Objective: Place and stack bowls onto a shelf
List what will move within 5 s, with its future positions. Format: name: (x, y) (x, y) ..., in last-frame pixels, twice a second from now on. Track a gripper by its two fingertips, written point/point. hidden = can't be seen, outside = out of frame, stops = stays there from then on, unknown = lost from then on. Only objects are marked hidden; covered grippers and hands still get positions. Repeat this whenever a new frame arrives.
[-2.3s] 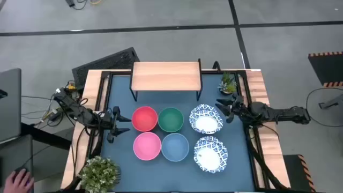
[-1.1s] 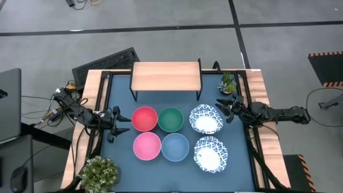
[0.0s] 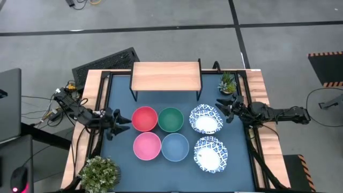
blue patterned paper bowl: (206, 120) (206, 120) (206, 120) (206, 120) (206, 120) (198, 106) (189, 89) (180, 71) (184, 70) stops
left gripper: (132, 121)/(130, 128) (131, 113)/(131, 114) (125, 106)/(126, 107) (123, 101)/(124, 103) stops
right gripper: (215, 104)/(217, 100) (215, 103)/(216, 100) (217, 104)/(218, 100) (217, 119)/(217, 110) (207, 130)/(207, 122) (199, 118)/(199, 112) (192, 100)/(192, 96) (185, 81)/(185, 80) (183, 81)/(183, 79) (183, 84)/(183, 77) (182, 86)/(183, 77)

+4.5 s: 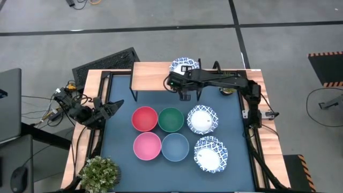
blue patterned paper bowl: (211, 154) (211, 154) (211, 154) (211, 154) (211, 154) (204, 129) (194, 86) (182, 65) (186, 69) stops
right gripper: (183, 84)/(183, 77) (182, 86)/(183, 77) (196, 131)/(196, 123) (200, 147)/(200, 141) (203, 163)/(204, 159) (201, 144)/(202, 141) (195, 102)/(196, 100) (185, 79)/(186, 77) (185, 80)/(186, 78) (186, 81)/(186, 74) (191, 111)/(190, 103)

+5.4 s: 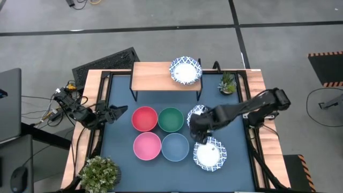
blue patterned paper bowl: (203, 120) (203, 119) (204, 119) (205, 121) (193, 96) (187, 63) (185, 69) stops
right gripper: (195, 135)/(193, 127) (192, 132)/(192, 125) (192, 128)/(192, 125) (194, 124)/(194, 122) (198, 102)/(198, 100) (189, 76)/(190, 73) (185, 80)/(186, 77) (186, 83)/(187, 76) (195, 109)/(195, 100) (198, 152)/(200, 144) (196, 169)/(200, 162)

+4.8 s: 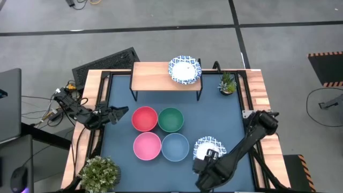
blue patterned paper bowl: (210, 153) (210, 153) (209, 155) (197, 118) (187, 75) (184, 68) stops
green bowl: (171, 120) (171, 120) (171, 120) (171, 120) (171, 120) (171, 120) (171, 120) (171, 120) (171, 119) (172, 117) (167, 103)
right gripper: (196, 170)/(200, 162) (197, 168)/(200, 162) (198, 167)/(199, 165) (200, 130)/(201, 128) (193, 88)/(194, 86) (184, 79)/(185, 77) (185, 80)/(186, 73) (182, 122)/(180, 114) (171, 131)/(169, 125) (170, 128)/(169, 125) (167, 116)/(166, 114)

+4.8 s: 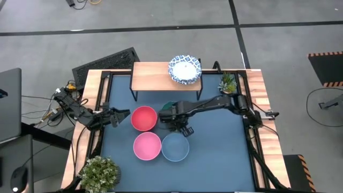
green bowl: (173, 113) (157, 87) (150, 71) (151, 69) (148, 71) stops
red bowl: (144, 118) (144, 118) (144, 118) (144, 118) (144, 118) (144, 118) (144, 118) (144, 118) (147, 111) (144, 85) (145, 73)
right gripper: (170, 125)/(169, 123) (162, 102)/(162, 100) (155, 85)/(155, 83) (153, 82)/(153, 80) (152, 84)/(152, 79) (156, 92)/(155, 85) (153, 119)/(150, 113) (151, 128)/(148, 124) (151, 124)/(150, 121) (152, 100)/(152, 98) (152, 87)/(152, 85)

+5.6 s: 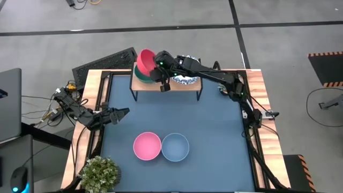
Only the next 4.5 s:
plain blue bowl: (175, 147) (175, 147) (175, 147) (175, 147) (175, 147) (175, 147) (175, 147) (175, 147) (178, 142) (171, 123)
right gripper: (152, 77)/(152, 75) (152, 78)/(151, 72) (162, 87)/(161, 80) (164, 93)/(163, 86) (168, 111)/(167, 104) (172, 128)/(171, 121) (177, 150)/(174, 143) (180, 154)/(178, 149) (181, 153)/(180, 150) (177, 136)/(176, 134)

